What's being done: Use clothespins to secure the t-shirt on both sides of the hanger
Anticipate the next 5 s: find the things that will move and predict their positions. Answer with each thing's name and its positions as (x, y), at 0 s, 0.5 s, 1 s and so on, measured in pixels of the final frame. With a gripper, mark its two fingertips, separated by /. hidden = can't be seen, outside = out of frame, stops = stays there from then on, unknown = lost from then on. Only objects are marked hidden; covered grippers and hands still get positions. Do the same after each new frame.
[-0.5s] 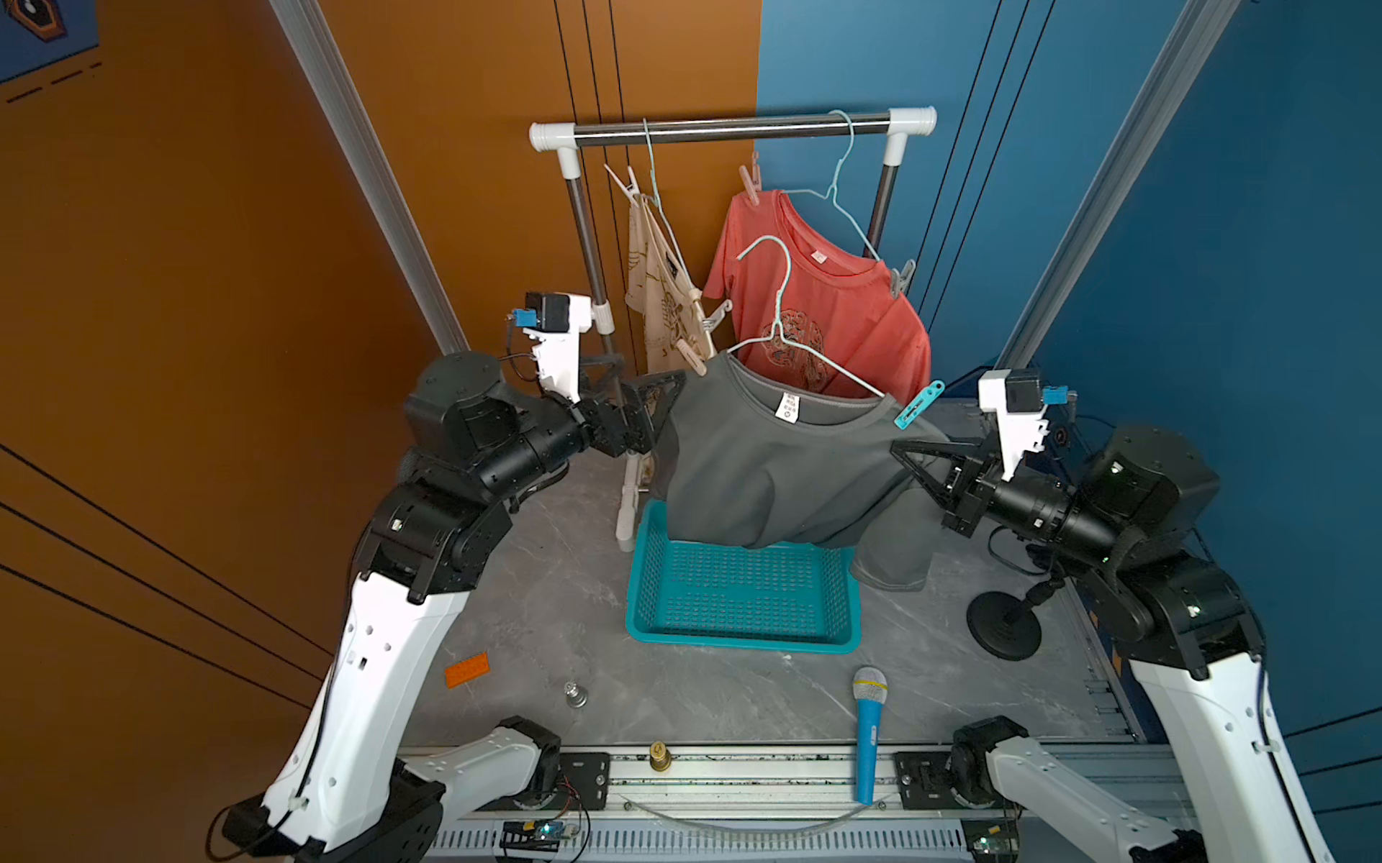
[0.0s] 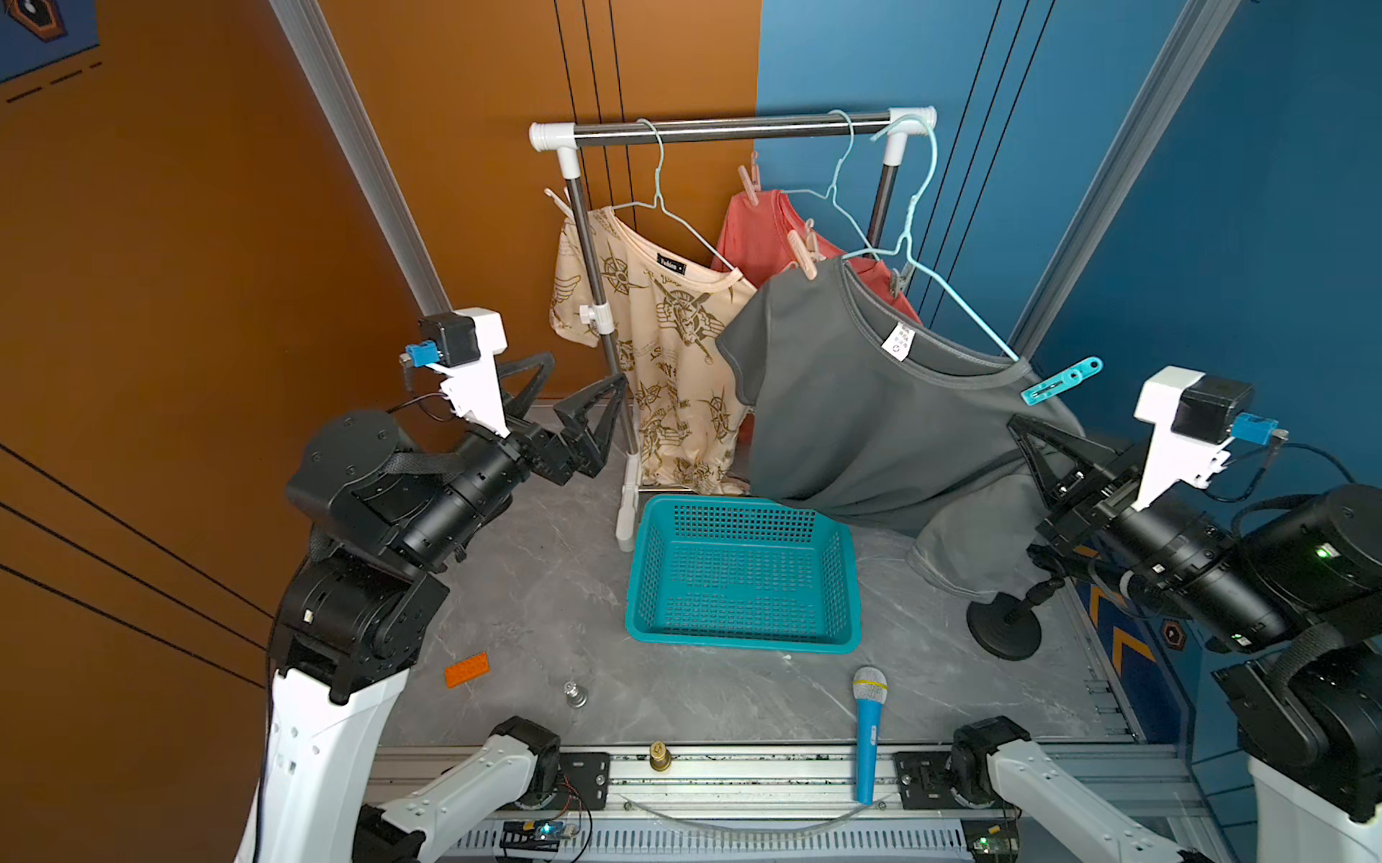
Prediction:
gray t-shirt: (896, 423) (888, 412) (880, 401) (887, 385) (888, 370) (844, 368) (807, 367) (777, 367) (762, 371) (769, 375) (758, 367)
pale mint wire hanger: (913, 270) (898, 255) (882, 240) (894, 221) (904, 206) (849, 204) (796, 203) (744, 205) (728, 216) stops
teal clothespin: (1060, 382) (1031, 350) (1002, 319) (1007, 291) (1016, 277) (953, 274) (889, 269) (821, 262) (805, 287) (797, 291) (784, 298)
peach clothespin: (803, 252) (794, 251) (785, 249) (797, 233) (805, 213) (759, 216) (722, 217) (696, 214) (661, 209) stops
robot's left gripper: (561, 357)/(628, 377) (568, 365)/(633, 382) (569, 368)/(633, 383) (552, 371)/(617, 385) (558, 372)/(620, 382) (559, 365)/(620, 375) (553, 365)/(614, 374) (549, 370)/(611, 378) (549, 378)/(610, 385) (557, 387)/(615, 390) (571, 413)/(625, 412)
robot's right gripper: (1007, 416)/(1009, 415) (1042, 399)/(1045, 398) (991, 381)/(993, 380) (962, 329)/(963, 329) (953, 331)/(954, 331) (969, 336)/(970, 336) (852, 305)/(854, 304) (812, 288)/(814, 288) (796, 338)/(825, 330) (813, 420)/(851, 410) (791, 513)/(841, 498)

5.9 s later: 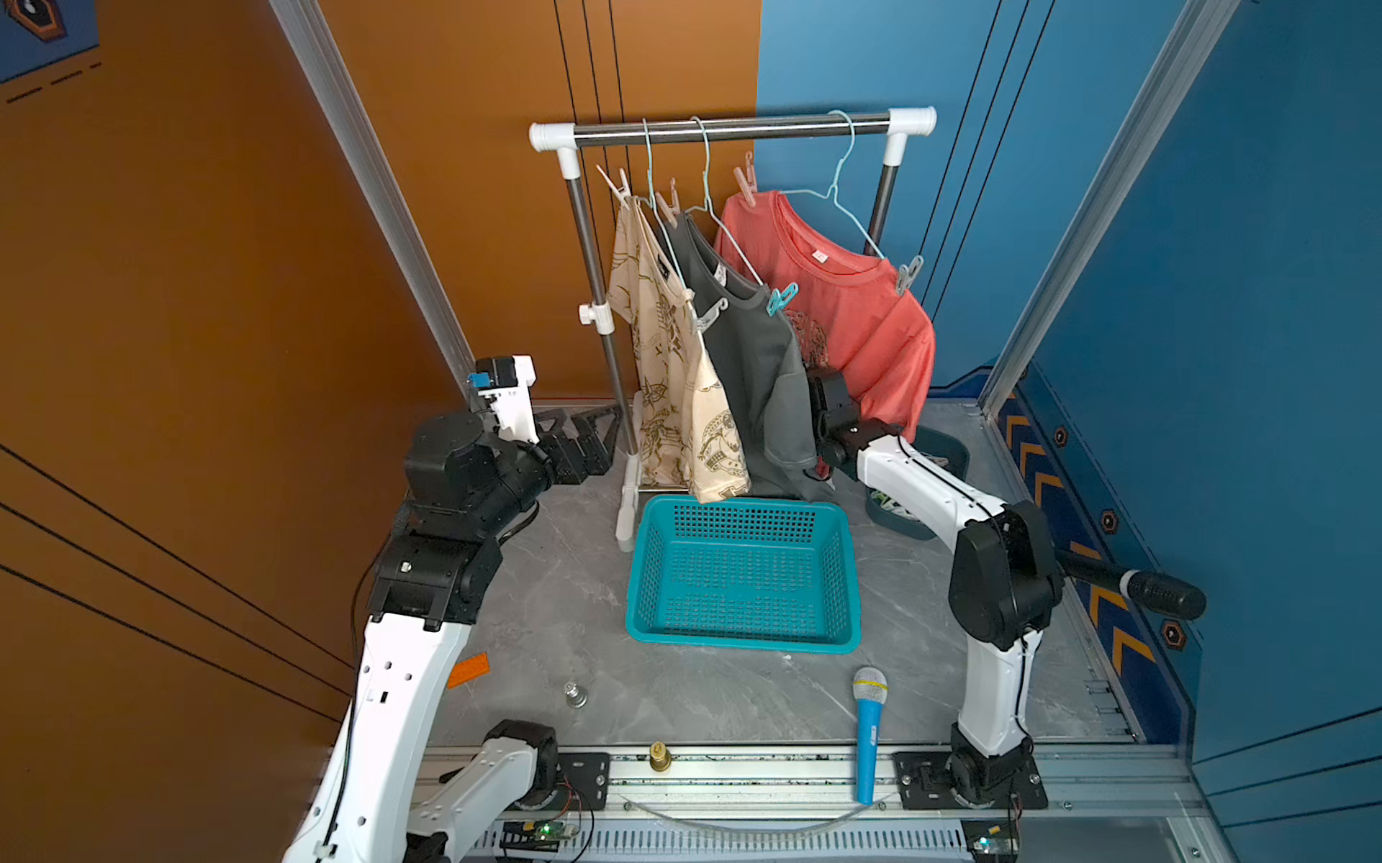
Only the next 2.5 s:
robot's left gripper: (565, 413)/(619, 409) (564, 415)/(616, 410) (539, 473)/(596, 464) (518, 521)/(575, 508) (533, 536)/(586, 531) (536, 522)/(588, 517)
robot's right gripper: (768, 425)/(769, 425) (762, 426)/(792, 425) (836, 502)/(889, 496) (911, 542)/(971, 550) (893, 515)/(947, 518) (897, 520)/(949, 525)

